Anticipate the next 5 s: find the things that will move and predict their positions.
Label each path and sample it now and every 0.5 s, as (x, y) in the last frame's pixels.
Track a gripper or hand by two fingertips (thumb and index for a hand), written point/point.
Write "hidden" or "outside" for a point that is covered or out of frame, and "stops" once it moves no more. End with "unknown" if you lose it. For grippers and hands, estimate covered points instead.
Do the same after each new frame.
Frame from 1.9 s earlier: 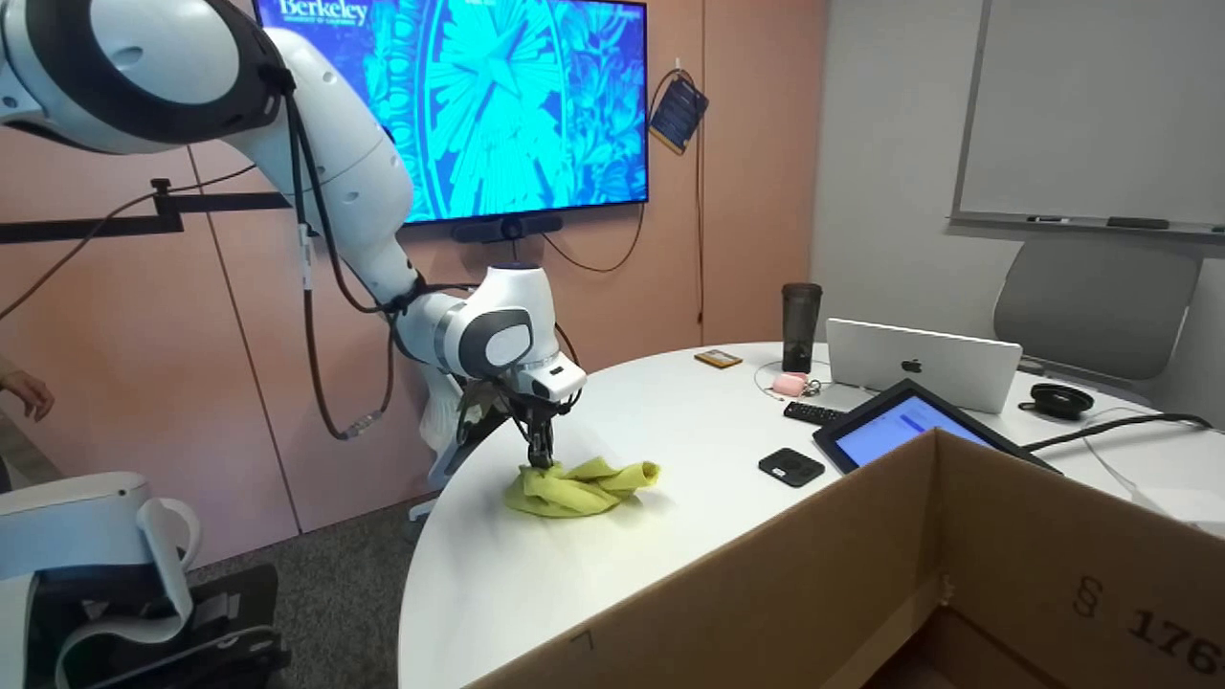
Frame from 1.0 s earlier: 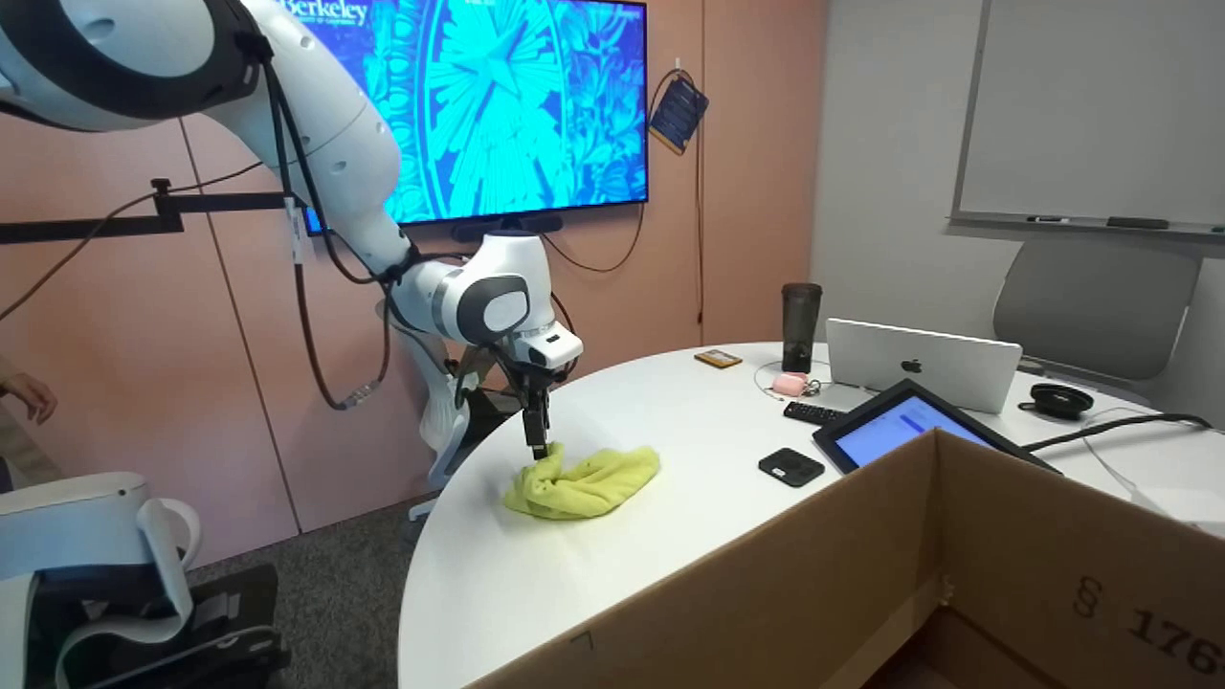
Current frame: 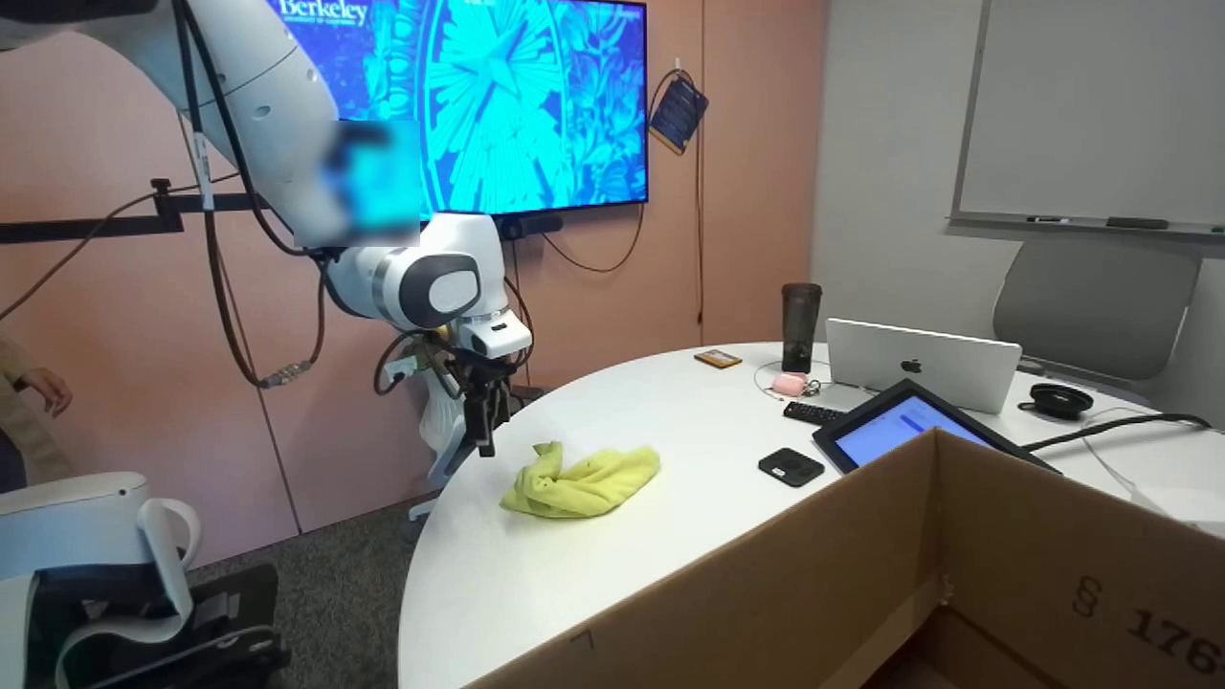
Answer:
yellow-green cloth: (580, 482) (580, 482) (580, 482) (583, 482) (589, 482) (598, 481) (604, 458) (611, 430) (645, 423) (686, 421) (727, 419)
human hand: (46, 410)/(54, 417) (44, 408)/(52, 415) (46, 408)/(54, 415) (43, 404)/(52, 411) (42, 405)/(51, 412) (42, 407)/(50, 415) (42, 411)/(51, 418) (42, 415)/(51, 422) (38, 424)/(47, 432) (33, 435)/(42, 443) (29, 446)/(36, 454)
gripper: (490, 453)/(503, 421) (474, 468)/(501, 437) (513, 475)/(541, 443) (534, 486)/(561, 454) (539, 513)/(566, 482) (549, 508)/(567, 487) (556, 495)/(560, 490) (574, 449)/(574, 449) (594, 402)/(594, 402) (627, 392)/(627, 391) (673, 446)/(674, 445)

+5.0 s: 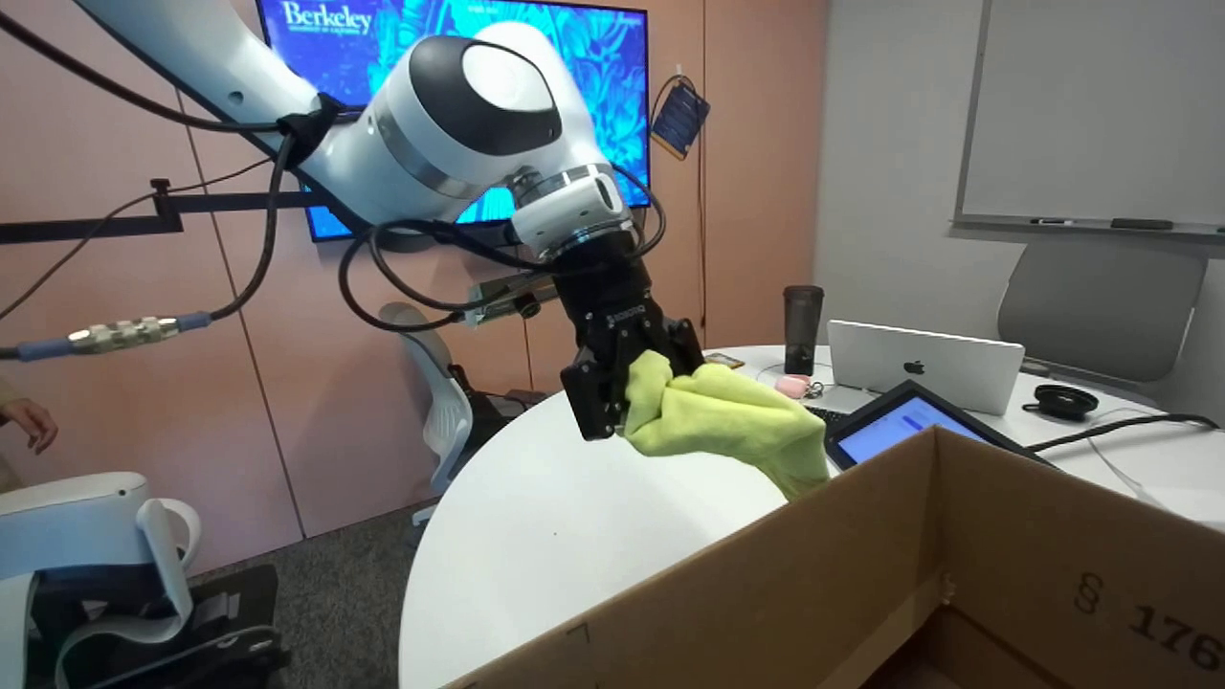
yellow-green cloth: (727, 419) (774, 462) (805, 551) (815, 662) hidden hidden hidden hidden hidden hidden hidden
open cardboard box: (911, 603) (911, 603) (911, 603) (911, 603) (923, 605) (936, 608) (942, 609) stops
human hand: (29, 446)/(36, 454) (43, 459)/(51, 468) (48, 458)/(56, 466) (55, 452)/(63, 460) (53, 457)/(59, 466) (49, 461)/(55, 471) (42, 464)/(48, 474) (26, 468)/(32, 477) (11, 472)/(19, 481) (8, 478)/(17, 488) (15, 481)/(28, 486)
gripper: (673, 446)/(674, 445) (734, 501)/(735, 501) (795, 573)/(797, 572) outside outside outside outside (862, 660)/(977, 570) (726, 442)/(785, 372) (596, 381)/(631, 330) (457, 369)/(491, 332)

